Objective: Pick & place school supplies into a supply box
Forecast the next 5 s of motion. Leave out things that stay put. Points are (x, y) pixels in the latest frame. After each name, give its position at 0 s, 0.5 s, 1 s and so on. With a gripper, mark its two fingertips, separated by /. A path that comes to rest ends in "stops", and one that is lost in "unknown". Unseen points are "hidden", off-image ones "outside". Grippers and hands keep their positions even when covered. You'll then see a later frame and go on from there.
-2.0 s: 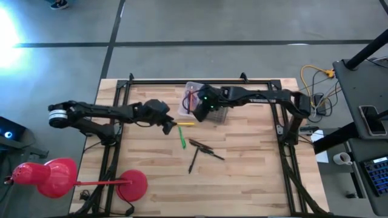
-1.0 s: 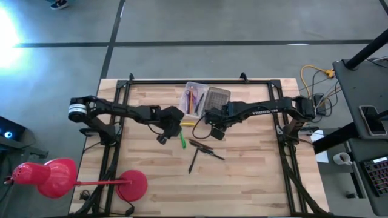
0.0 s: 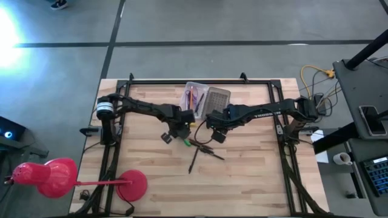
green pen: (183, 138) (190, 118) (192, 99) (198, 99) stops
brown pen: (201, 144) (202, 142) (203, 140) (203, 140) (203, 140) (203, 140) (203, 140) (196, 125) (192, 111) (192, 102) (192, 105)
robot's left gripper: (180, 135)/(179, 136) (185, 138)/(185, 138) (190, 98)/(190, 98) (190, 93)/(193, 93) (185, 107)/(187, 110) (172, 117)/(174, 119) (170, 115)/(172, 118) (170, 116)/(172, 118) (170, 116)/(172, 118) (170, 118)/(173, 120) (172, 124)/(173, 128)
robot's right gripper: (221, 126)/(223, 123) (224, 117)/(226, 115) (233, 106)/(236, 105) (224, 118)/(227, 116) (206, 136)/(207, 133) (203, 144)/(204, 138) (201, 142)/(203, 138) (200, 130)/(201, 130) (199, 97)/(200, 97) (193, 95)/(195, 95) (194, 103)/(198, 99)

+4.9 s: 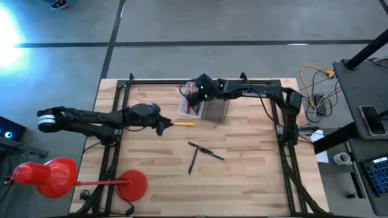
yellow pen: (183, 124) (184, 124) (184, 124) (185, 125) (188, 119) (192, 100) (197, 101) stops
robot's left gripper: (171, 121)/(173, 124) (176, 126)/(177, 130) (183, 123)/(184, 128) (181, 129)/(181, 132) (188, 124)/(189, 124) (191, 100)/(192, 100) (192, 100)/(194, 102) (185, 120)/(186, 123) (177, 123)/(179, 125) stops
robot's right gripper: (192, 97)/(196, 95) (210, 113)/(214, 109) (218, 108)/(223, 104) (221, 108)/(226, 105) (222, 106)/(226, 104) (222, 106)/(226, 104) (220, 132)/(222, 128) (219, 157)/(220, 152) (217, 160)/(218, 155) (213, 162)/(215, 155) (215, 154)/(216, 153)

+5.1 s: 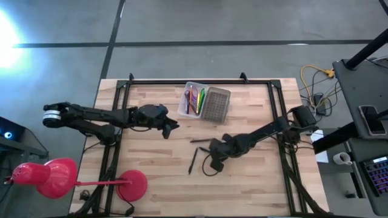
black pen: (211, 153) (204, 133) (196, 106) stops
black pen: (203, 140) (203, 137) (203, 137) (203, 137) (203, 137) (203, 137) (205, 137) (207, 137) (207, 137) (207, 137) (205, 131)
robot's left gripper: (178, 123)/(179, 125) (178, 123)/(179, 125) (178, 123)/(179, 125) (178, 124)/(179, 127) (177, 126)/(179, 128) (177, 129)/(179, 131) (177, 129)/(179, 131) (177, 129)/(179, 132) (177, 130)/(179, 132) (177, 130)/(179, 132) (177, 135)/(178, 137)
robot's right gripper: (216, 154)/(216, 154) (207, 139)/(207, 139) (195, 108)/(196, 108) (193, 104)/(197, 102) (208, 135)/(208, 130) (205, 141)/(204, 136) (207, 143)/(207, 137) (209, 138)/(209, 138) (205, 139)/(204, 137) (204, 141)/(203, 135) (207, 144)/(207, 143)

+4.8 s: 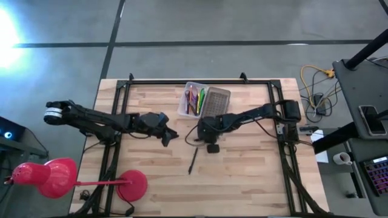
black pen: (207, 137) (202, 121) (197, 105) stops
black pen: (193, 161) (193, 161) (193, 161) (193, 161) (193, 161) (193, 161) (193, 161) (192, 160) (188, 158) (189, 139) (190, 119)
robot's left gripper: (177, 133)/(179, 135) (177, 139)/(178, 142) (177, 137)/(178, 140) (176, 139)/(178, 140) (177, 130)/(179, 132) (184, 143)/(187, 146) (193, 151)/(198, 154) (193, 155)/(199, 159) (190, 154)/(190, 154) (193, 130)/(193, 130) (189, 90)/(189, 90)
robot's right gripper: (206, 142)/(206, 141) (199, 118)/(200, 118) (194, 97)/(195, 97) (188, 94)/(192, 94) (209, 112)/(213, 108) (241, 120)/(248, 117) (245, 130)/(251, 126) (244, 130)/(250, 127) (243, 130)/(249, 126) (243, 128)/(249, 126) (237, 129)/(243, 127)

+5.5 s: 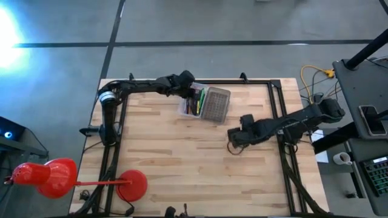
plastic supply box with gray lid: (204, 102) (204, 102) (204, 102) (204, 102) (201, 101) (198, 99) (205, 99) (215, 102) (216, 102) (217, 103) (216, 105)
robot's left gripper: (192, 94)/(194, 94) (179, 86)/(181, 87) (166, 89)/(168, 90) (172, 93)/(174, 93) (180, 90)/(182, 91) (178, 93)/(180, 94) (186, 98)/(188, 99) (187, 99)/(188, 100) (197, 97)/(199, 98) (202, 97)/(203, 98) (203, 102)/(204, 102)
robot's right gripper: (237, 131)/(244, 130) (234, 115)/(240, 116) (231, 114)/(235, 116) (228, 107)/(232, 108) (225, 104)/(228, 105) (216, 90)/(220, 90) (203, 84)/(207, 85) (191, 90)/(194, 90) (212, 100)/(214, 100) (217, 105)/(218, 105) (214, 108)/(214, 108)

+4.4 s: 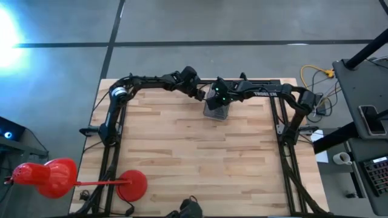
plastic supply box with gray lid: (218, 102) (216, 105) (214, 110) (212, 114) (209, 125) (209, 125) (209, 125) (211, 123) stops
robot's left gripper: (202, 96)/(204, 97) (203, 102)/(204, 102) (197, 108)/(198, 108) (195, 110)/(197, 110) (194, 117)/(195, 117) (196, 121)/(197, 121) (197, 122)/(199, 123) (191, 123)/(192, 124) (182, 106)/(183, 107) (164, 115)/(163, 116) (155, 132)/(154, 134)
robot's right gripper: (218, 105)/(218, 105) (214, 107)/(214, 106) (215, 119)/(215, 119) (212, 115)/(212, 115) (211, 126)/(211, 125) (210, 125)/(210, 125) (210, 125)/(210, 125) (211, 120)/(212, 120) (213, 101)/(214, 100) (222, 112)/(222, 112) (234, 131)/(234, 130)

